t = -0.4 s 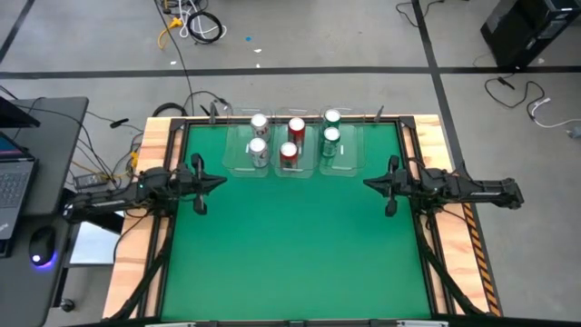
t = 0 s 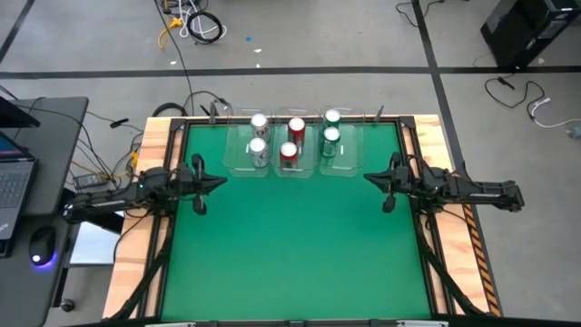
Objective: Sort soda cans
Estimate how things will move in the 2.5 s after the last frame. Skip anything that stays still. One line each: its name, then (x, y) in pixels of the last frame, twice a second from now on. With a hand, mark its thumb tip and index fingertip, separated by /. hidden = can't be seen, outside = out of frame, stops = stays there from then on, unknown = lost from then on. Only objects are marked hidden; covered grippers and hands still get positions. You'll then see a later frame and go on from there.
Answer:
human hand: outside outside outside (1, 294)/(9, 291) (15, 269)/(27, 266) (26, 251)/(41, 248)

